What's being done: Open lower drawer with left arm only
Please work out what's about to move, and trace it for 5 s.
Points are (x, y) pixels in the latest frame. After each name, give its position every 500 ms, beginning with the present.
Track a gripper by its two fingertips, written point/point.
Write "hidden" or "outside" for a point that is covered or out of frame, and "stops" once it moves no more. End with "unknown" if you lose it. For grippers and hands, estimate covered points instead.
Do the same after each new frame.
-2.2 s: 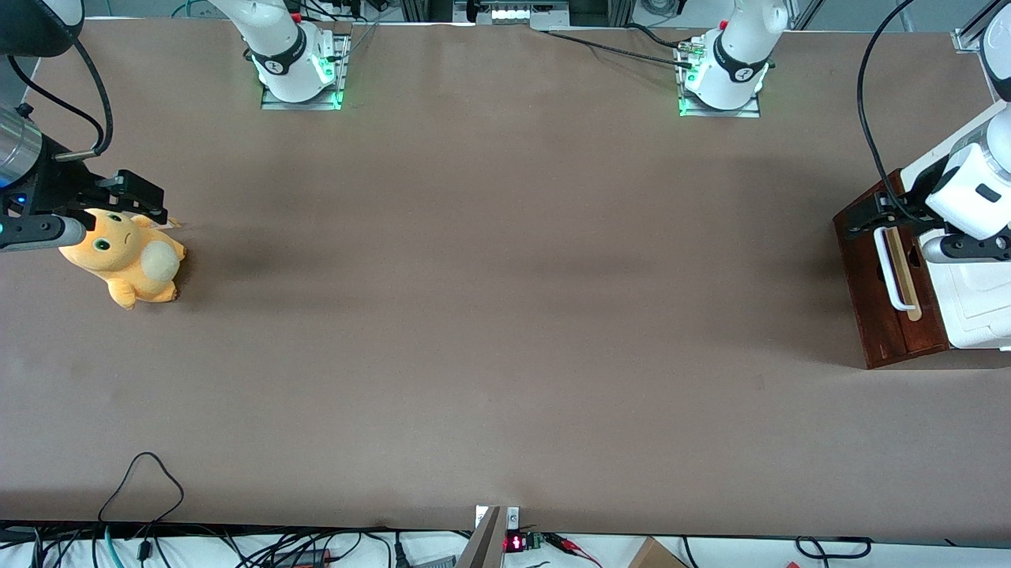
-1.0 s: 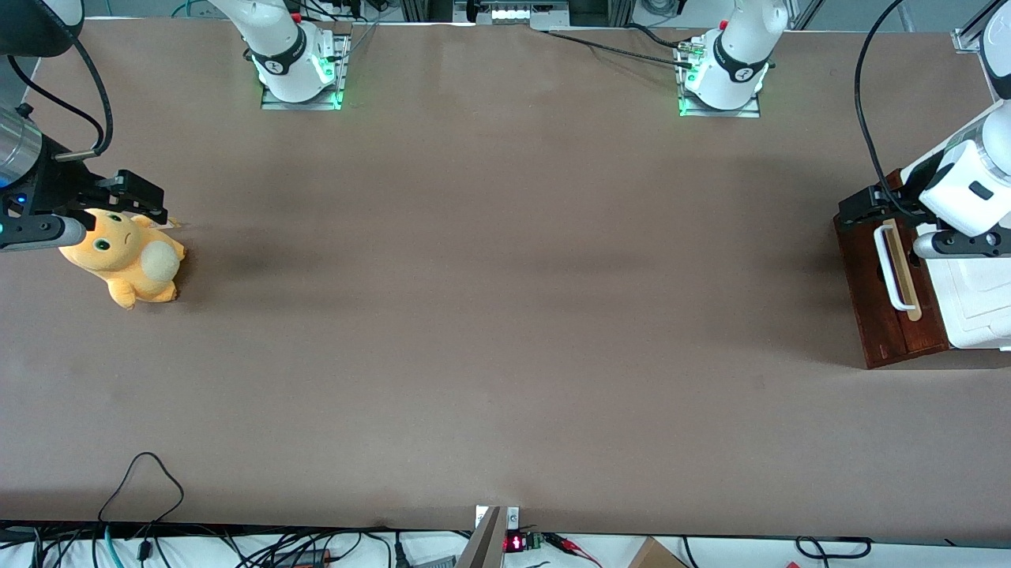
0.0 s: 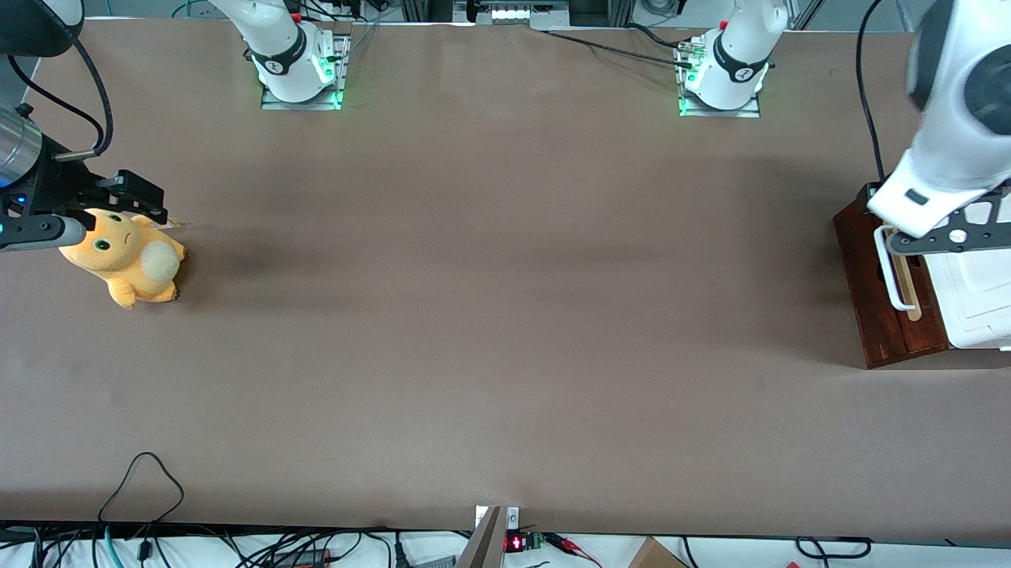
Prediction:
gripper: (881, 212)/(956, 203) (861, 212)/(921, 192) (848, 237)/(891, 220) (841, 248)/(871, 234) (863, 254)/(891, 240) (878, 259)/(904, 247) (887, 261)/(908, 252) (892, 265)/(908, 258) (896, 265)/(909, 259) stops

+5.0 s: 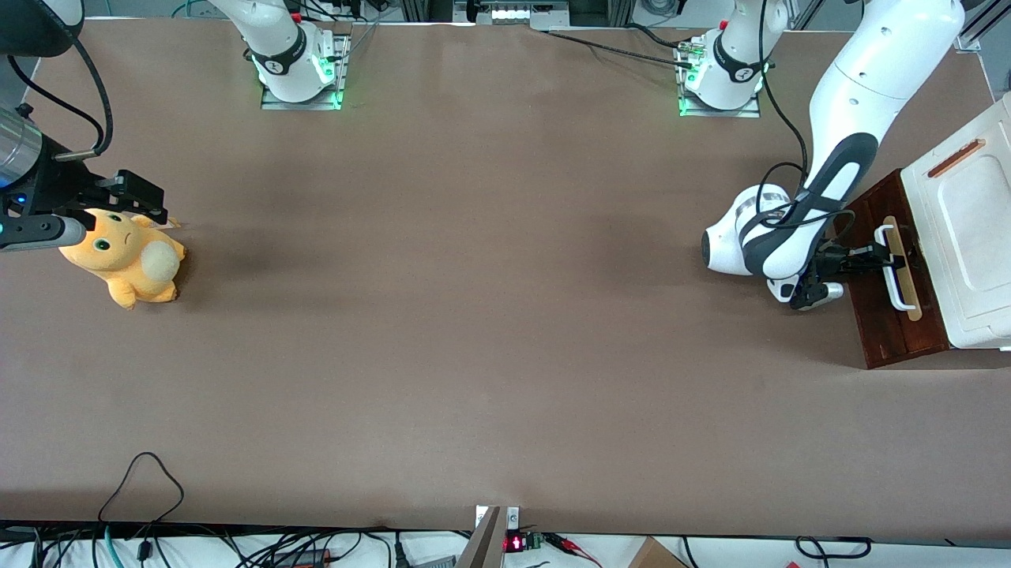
wooden drawer with white handle: (951, 267) (950, 267) (925, 268) (903, 269) (884, 270) (869, 271) stops
gripper: (900, 265)/(907, 262) (900, 265)/(907, 262) (878, 269)/(884, 266) (828, 273)/(834, 270) (805, 284)/(818, 278) (790, 289)/(821, 274) (768, 284)/(815, 268) (773, 260)/(833, 245) (808, 238)/(867, 228) stops

